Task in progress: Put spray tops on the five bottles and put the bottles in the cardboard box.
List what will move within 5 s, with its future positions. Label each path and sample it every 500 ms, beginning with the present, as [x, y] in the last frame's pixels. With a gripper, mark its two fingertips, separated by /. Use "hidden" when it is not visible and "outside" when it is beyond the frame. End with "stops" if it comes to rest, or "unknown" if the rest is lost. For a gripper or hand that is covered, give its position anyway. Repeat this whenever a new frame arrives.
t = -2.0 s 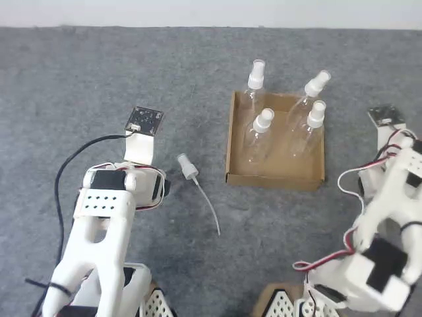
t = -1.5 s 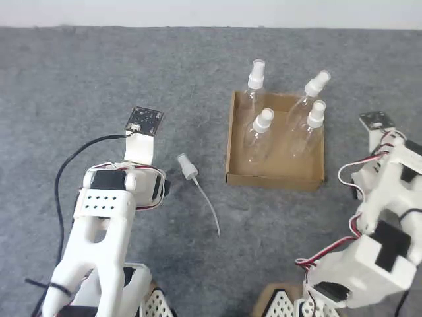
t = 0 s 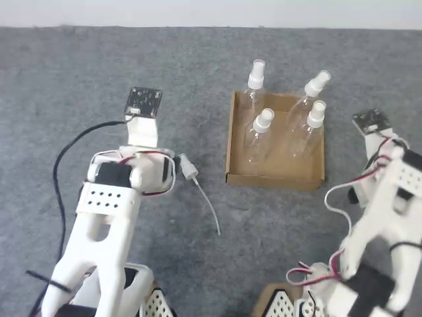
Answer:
white spray top with tube: [193, 176] [191, 176] [182, 175] [166, 170] [135, 144] [130, 137] [130, 139] [113, 121] [100, 107] [103, 104] [106, 106]
clear plastic bottle: hidden hidden hidden hidden hidden hidden hidden hidden [192, 190] [181, 193] [181, 193]
left gripper: [148, 175]/[171, 171] [167, 164]/[186, 161] [172, 158]/[186, 156] [161, 146]/[175, 145] [128, 121]/[146, 119] [121, 120]/[140, 117] [121, 122]/[140, 119] [100, 103]/[123, 98] [84, 86]/[109, 80] [86, 82]/[111, 75] [89, 85]/[114, 78]
right gripper: [353, 199]/[377, 193] [353, 208]/[377, 200] [353, 208]/[377, 200] [343, 205]/[367, 196] [290, 193]/[314, 181] [221, 221]/[240, 199] [214, 217]/[232, 194] [194, 205]/[211, 179] [174, 195]/[190, 167] [157, 197]/[175, 170] [157, 197]/[174, 171]

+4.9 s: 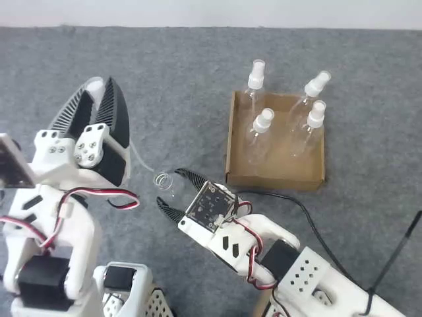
white spray top with tube: [103, 104] [119, 112] [131, 119] [140, 125] [150, 132] [161, 142] [172, 151] [177, 148] [171, 126] [162, 108] [164, 108]
clear plastic bottle: [181, 193] [182, 193] [183, 193] [185, 195] [188, 195] [194, 191] [199, 187] [200, 176] [195, 154] [186, 136] [186, 135]
left gripper: [85, 84]/[111, 77] [103, 91]/[128, 85] [118, 98]/[141, 93] [127, 106]/[149, 101] [135, 112]/[155, 109] [138, 117]/[159, 116] [142, 121]/[163, 123] [143, 130]/[166, 134] [141, 144]/[168, 149] [144, 153]/[182, 167] [152, 155]/[202, 179]
right gripper: [157, 197]/[174, 170] [158, 198]/[175, 171] [159, 199]/[177, 172] [161, 200]/[179, 174] [163, 197]/[183, 173] [168, 191]/[188, 167] [172, 184]/[193, 161] [172, 171]/[195, 150] [166, 151]/[191, 130] [160, 135]/[186, 114] [161, 134]/[189, 115]

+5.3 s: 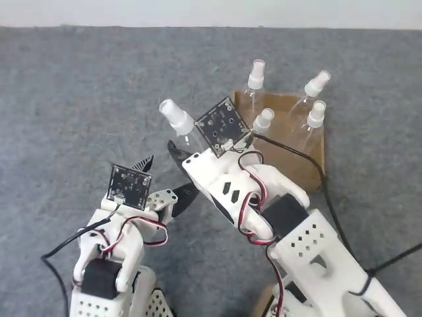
white spray top with tube: [177, 118] [243, 130] [294, 127] [300, 123] [297, 127] [294, 133] [294, 133] [294, 134] stops
clear plastic bottle: [196, 145] [256, 157] [295, 154] [297, 149] [294, 152] [292, 157] stops
right gripper: [169, 140]/[200, 124] [234, 153]/[267, 141] [274, 138]/[308, 136] [279, 129]/[311, 131] [277, 133]/[308, 134] [275, 141]/[305, 141] [275, 140]/[305, 140] [276, 141]/[305, 141] stops

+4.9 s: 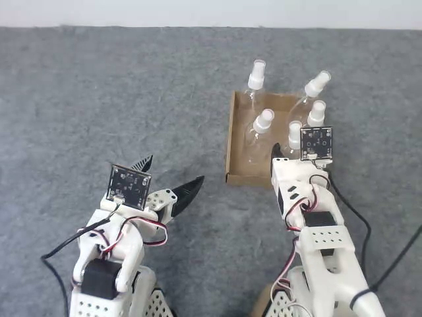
left gripper: [152, 155]/[204, 176] [152, 155]/[204, 176] [152, 155]/[204, 176] [142, 155]/[189, 168] [114, 172]/[126, 169] [119, 186]/[126, 184] [123, 201]/[131, 200] stops
right gripper: [277, 143]/[305, 143] [280, 145]/[314, 145] [287, 134]/[322, 137] [290, 162]/[324, 164] [287, 191]/[302, 189] [282, 213]/[290, 211] [282, 215]/[289, 213] stops

